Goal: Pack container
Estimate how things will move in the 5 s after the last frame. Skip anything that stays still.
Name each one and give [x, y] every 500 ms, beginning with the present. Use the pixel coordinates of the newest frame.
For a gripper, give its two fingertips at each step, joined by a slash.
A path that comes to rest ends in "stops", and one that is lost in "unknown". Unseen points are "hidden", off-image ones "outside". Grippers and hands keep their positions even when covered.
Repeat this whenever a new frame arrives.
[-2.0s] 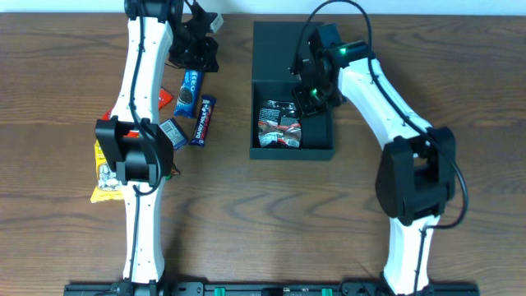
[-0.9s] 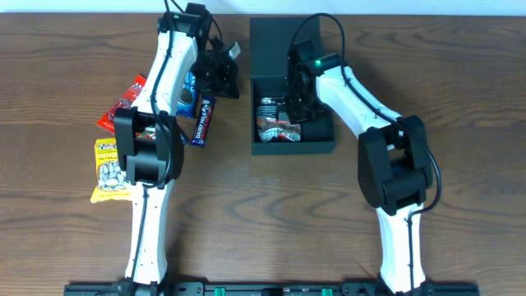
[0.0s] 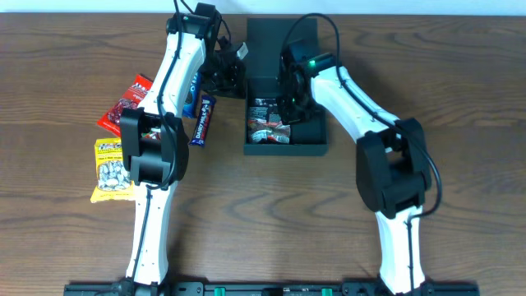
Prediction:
red snack bag: [136, 108] [136, 108] [136, 108] [136, 108] [136, 108] [136, 108] [135, 109] [131, 102] [126, 86] [206, 49] [281, 84]
robot's left gripper: [246, 94]/[246, 94] [230, 78]/[231, 78] [147, 45]/[150, 45] [128, 58]/[165, 58] [120, 95]/[154, 97] [114, 97]/[148, 105] [121, 98]/[152, 109] [134, 102]/[141, 104] [123, 78]/[132, 79] [208, 42]/[217, 42] [277, 80]/[286, 79]
robot's right gripper: [291, 120]/[291, 120] [322, 61]/[322, 61] [374, 38]/[409, 39] [370, 35]/[418, 36] [370, 37]/[418, 38] [370, 38]/[418, 38] [370, 37]/[418, 37] [370, 37]/[418, 37] [371, 33]/[419, 34] [455, 25]/[504, 42] [482, 32]/outside

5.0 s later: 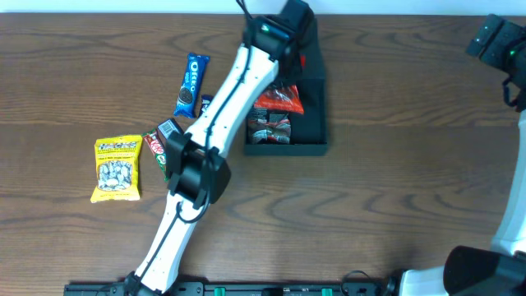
black and silver snack bag: [270, 121] [270, 121] [270, 121] [270, 121] [270, 121] [273, 121] [274, 121] [274, 121] [276, 122] [280, 123] [280, 123]
red snack bag: [281, 84] [288, 95] [305, 118] [303, 112] [304, 115] [306, 113] [307, 113] [307, 113] [309, 114] stops
robot's left gripper: [277, 80]/[286, 79] [284, 93]/[293, 91] [300, 114]/[309, 112] [299, 108]/[308, 106] [293, 110]/[325, 105] [308, 106]/[309, 106] [308, 106]/[310, 106] [293, 105]/[293, 105] [304, 117]/[305, 117] stops
robot's right gripper: [482, 32]/outside [483, 32]/outside [507, 29]/outside [503, 28]/outside [504, 26]/outside [504, 25]/outside [505, 22]/outside [505, 23]/outside [504, 23]/outside [472, 52]/[472, 52] [364, 107]/[364, 107]

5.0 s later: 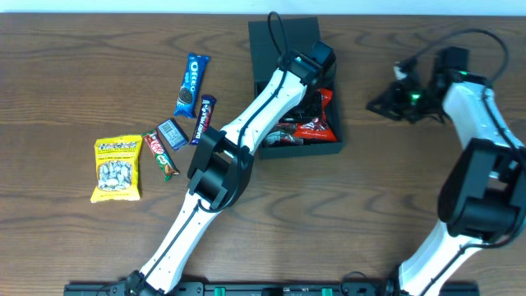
dark box with open lid: [293, 89] [293, 89] [288, 88] [286, 91] [285, 93] [284, 93] [288, 100] [289, 103] [287, 102] [283, 99] [280, 98]
black and silver snack bag: [280, 123] [279, 123] [270, 121] [269, 125] [267, 127] [267, 127] [264, 133] stops
red snack bag: [313, 114] [311, 115] [303, 117] [302, 121] [301, 122] [300, 121] [298, 131] [297, 135] [297, 134] [296, 131] [295, 127]
robot's left gripper: [304, 119]/[305, 119] [302, 117]/[303, 117] [298, 119]/[298, 118] [297, 127]/[298, 127] [283, 109]/[284, 109] [273, 116]/[274, 115] [283, 122]/[283, 122] [289, 126]/[289, 126] stops
robot's right gripper: [364, 107]/[364, 107] [337, 126]/[337, 126] [326, 127]/[326, 127] [325, 124]/[325, 124] [341, 129]/[341, 129] [333, 152]/[333, 152] [323, 145]/[323, 145] [322, 139]/[322, 139] [329, 106]/[329, 106] [324, 103]/[324, 103] [322, 99]/[322, 99]

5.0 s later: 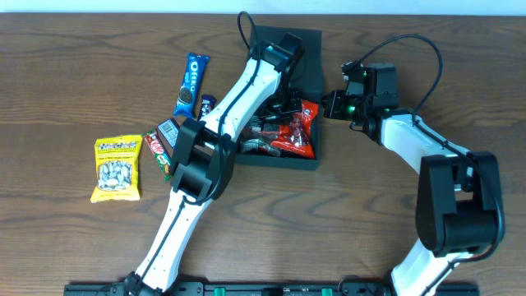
yellow snack bag: [117, 169] [117, 169] [117, 169] [117, 169] [117, 169] [117, 169] [117, 169] [113, 168] [110, 165] [163, 139] [217, 114]
robot's left gripper: [289, 122]/[290, 122] [287, 105]/[288, 105] [162, 59]/[163, 59] [99, 86]/[100, 86] [110, 175]/[111, 175] [83, 179]/[126, 164] [97, 164]/[136, 159] [104, 169]/[135, 165] [114, 165]/[118, 164] [96, 127]/[99, 126] [214, 101]/[216, 101]
robot's right gripper: [322, 99]/[322, 99] [334, 89]/[334, 89] [405, 51]/[405, 51] [418, 45]/[418, 45] [419, 42]/[419, 42] [404, 51]/[427, 52] [402, 54]/[426, 55] [402, 54]/[426, 55] [403, 52]/[426, 53] [404, 48]/[428, 50] [443, 49]/[467, 55]

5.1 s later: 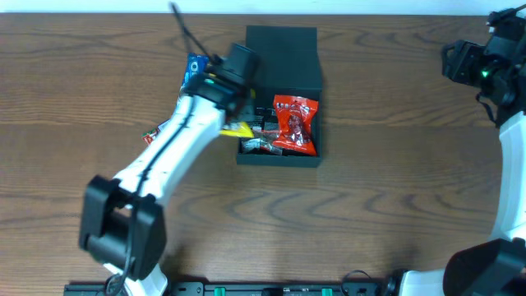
yellow snack bag: [231, 107] [252, 109] [256, 118] [259, 125] [261, 127] [262, 121] [263, 116] [262, 120] [261, 125] [260, 128] [258, 129]
robot's left gripper: [236, 107]/[238, 107] [256, 109]/[258, 109] [259, 122]/[261, 122] [263, 125]/[265, 125] [264, 126]/[266, 126] [248, 125]/[285, 123] [208, 79]/[249, 72] [74, 68]/[114, 41] [75, 66]/[115, 41] stops
robot's right gripper: [444, 49]/[468, 56] [442, 53]/[466, 60] [441, 56]/[465, 62] [441, 56]/[465, 62] [441, 56]/[465, 63] [441, 56]/[465, 63] [418, 64]/[418, 64] [281, 109]/[281, 109] [268, 135]/[268, 135] [264, 123]/[264, 123] [262, 140]/[262, 140]

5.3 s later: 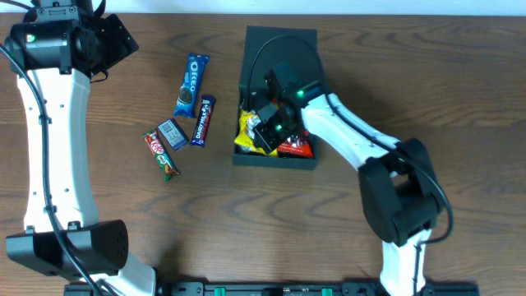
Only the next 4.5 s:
robot's left gripper: [79, 67]/[120, 42] [79, 67]/[120, 42] [79, 67]/[120, 42] [79, 67]/[120, 42] [81, 68]/[121, 43] [132, 51]/[173, 48] [171, 70]/[203, 80] [177, 81]/[208, 92] [185, 85]/[201, 90] [186, 86]/[199, 89]
robot's right gripper: [255, 146]/[255, 146] [255, 150]/[255, 150] [287, 109]/[287, 109] [289, 129]/[289, 129] [286, 125]/[286, 125] [314, 59]/[352, 47] [336, 61]/[374, 52] stops

